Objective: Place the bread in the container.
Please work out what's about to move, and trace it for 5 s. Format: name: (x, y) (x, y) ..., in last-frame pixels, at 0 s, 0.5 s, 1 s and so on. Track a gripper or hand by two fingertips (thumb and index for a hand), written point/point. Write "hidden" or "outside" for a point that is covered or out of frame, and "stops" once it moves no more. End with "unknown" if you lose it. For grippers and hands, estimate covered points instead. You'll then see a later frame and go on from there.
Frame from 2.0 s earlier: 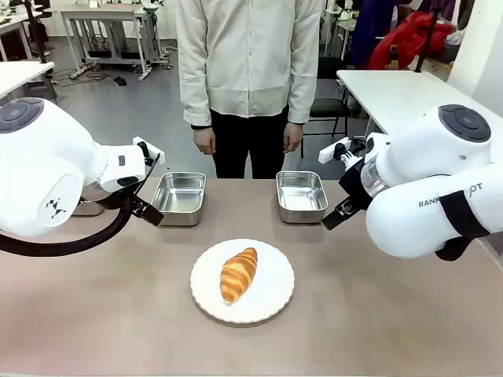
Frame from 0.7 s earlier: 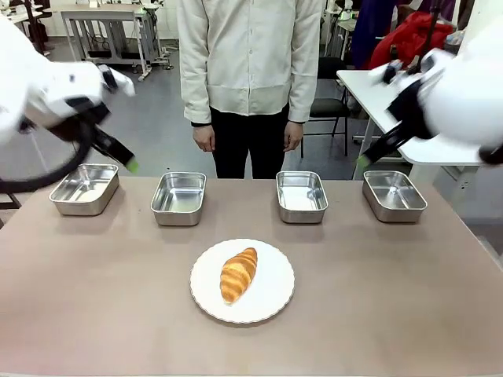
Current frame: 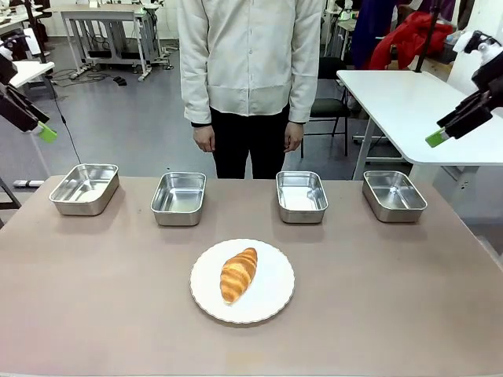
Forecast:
robot's left gripper: (56, 142)/(50, 124) (53, 133)/(45, 116) (3, 107)/outside outside (6, 92)/(0, 81) stops
robot's right gripper: (440, 127)/(429, 142) (444, 121)/(431, 136) (484, 104)/(477, 116) (495, 108)/(491, 118) (491, 98)/(489, 107) stops

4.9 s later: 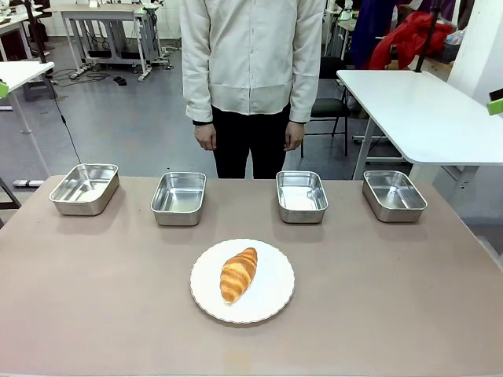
hand on the left: (215, 148)/(211, 150) (218, 148)/(215, 149) (221, 147)/(218, 148) (225, 146)/(222, 148) (228, 146)/(225, 147) (222, 147)/(219, 149) (212, 146)/(209, 148) stops
hand on the right: (286, 147)/(286, 151) (288, 152)/(291, 158) (291, 157)/(295, 164) (293, 162)/(299, 171) (294, 162)/(299, 171) (293, 161)/(300, 171) (292, 160)/(300, 171) (291, 160)/(299, 171) (290, 159)/(298, 171) (289, 159)/(298, 170) outside
robot's right gripper: (492, 98)/(489, 107) (492, 98)/(489, 107) (492, 98)/(489, 107) (492, 98)/(489, 107) (492, 98)/(489, 107) (477, 94)/(471, 103) (356, 119)/(335, 124) (314, 172)/(282, 175) (305, 186)/(272, 188) (294, 191)/(258, 191) (258, 225)/(218, 216)

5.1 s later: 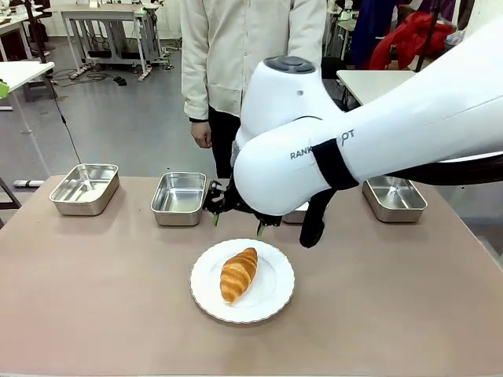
golden croissant: (238, 275) (238, 275) (238, 275) (238, 275) (238, 275) (239, 275) (238, 275) (238, 275) (248, 238) (264, 217) (282, 200)
robot's right gripper: (257, 233)/(217, 222) (257, 264)/(217, 254) (262, 269)/(223, 259) (259, 280)/(221, 268) (256, 283)/(219, 271) (255, 284)/(223, 274) (252, 282)/(225, 273) (252, 282)/(225, 273) (254, 256)/(226, 248) (293, 206)/(265, 202) (308, 188)/(284, 187)

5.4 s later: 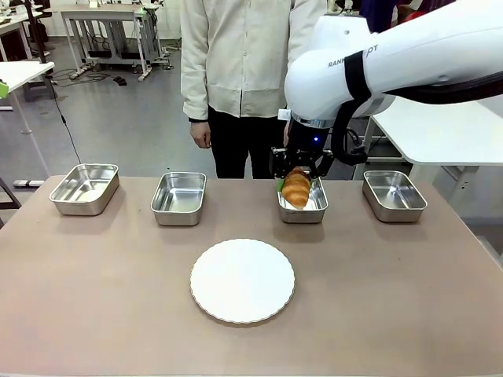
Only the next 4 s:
golden croissant: (296, 186) (301, 187) (304, 188) (301, 192) (297, 199) stops
hand on the right: (288, 157)/(298, 169) (288, 157)/(298, 169) (288, 157)/(298, 169) (288, 157)/(298, 169) (288, 157)/(298, 169) (288, 157)/(298, 169) (288, 153)/(294, 161) (287, 145)/(289, 150) (285, 140)/(287, 143)
robot's right gripper: (304, 190)/(279, 190) (312, 189)/(288, 191) (313, 189)/(291, 191) (314, 186)/(286, 189) (316, 181)/(286, 184) (315, 184)/(285, 186) (315, 183)/(285, 186) (323, 161)/(289, 168) (354, 187)/(316, 198)

